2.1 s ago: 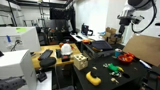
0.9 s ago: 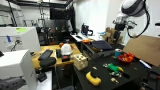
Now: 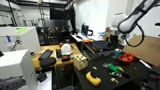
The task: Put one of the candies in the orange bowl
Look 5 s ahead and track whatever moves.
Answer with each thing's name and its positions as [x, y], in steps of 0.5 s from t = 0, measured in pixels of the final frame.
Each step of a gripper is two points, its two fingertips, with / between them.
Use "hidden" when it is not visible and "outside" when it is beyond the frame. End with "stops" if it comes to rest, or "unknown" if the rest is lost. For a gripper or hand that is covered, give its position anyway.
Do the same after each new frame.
gripper: [114, 47]/[109, 50] [116, 50]/[111, 53] [119, 56]/[113, 59] [121, 61]/[113, 62] [123, 62]/[115, 63] [123, 66]/[115, 66] [124, 70]/[116, 69] [125, 71]/[116, 70] [123, 71]/[115, 70] [124, 71]/[115, 70] [124, 73]/[115, 73]

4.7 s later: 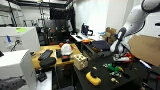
green and white wrapped candy: [116, 73] [116, 73] [116, 73] [116, 73] [116, 73] [116, 73] [115, 73] [113, 73] stops
green and white wrapped candy: [114, 75] [114, 75] [114, 75] [114, 75] [114, 75] [114, 75] [113, 76] [111, 77] [110, 77] stops
gripper: [124, 71]/[115, 71] [124, 73]/[115, 73] [123, 72]/[114, 72] [121, 72]/[113, 72] [120, 73]/[113, 73] [118, 74]/[115, 74] [116, 73]/[115, 73] [112, 75]/[111, 75] [114, 73]/[109, 74] [115, 68]/[108, 69] [115, 68]/[108, 69]

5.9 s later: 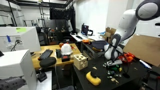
green and white wrapped candy: [112, 73] [112, 73] [112, 73] [112, 73] [112, 73] [112, 73] [112, 68] [112, 61] [116, 58] [120, 55] [121, 55]
gripper: [118, 71]/[110, 72] [118, 71]/[110, 71] [118, 72]/[111, 70] [117, 74]/[111, 71] [115, 75]/[111, 73] [114, 74]/[112, 73] [112, 68]/[110, 67] [113, 62]/[112, 61] [116, 59]/[114, 57] [120, 56]/[119, 55] [124, 56]/[123, 54]

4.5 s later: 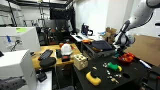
green and white wrapped candy: [120, 56] [121, 55] [122, 55] [123, 55] [124, 57] [123, 58] stops
gripper: [120, 56]/[119, 55] [124, 56]/[123, 54] [126, 55]/[125, 53] [124, 54]/[123, 52] [125, 54]/[125, 52] [125, 55]/[124, 52] [119, 56]/[115, 52] [115, 57]/[109, 54] [117, 56]/[109, 55] [120, 53]/[112, 53] [121, 50]/[115, 53]

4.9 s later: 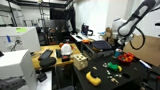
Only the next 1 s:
gripper: [122, 50]/[115, 53] [121, 47]/[116, 51] [125, 45]/[119, 48]

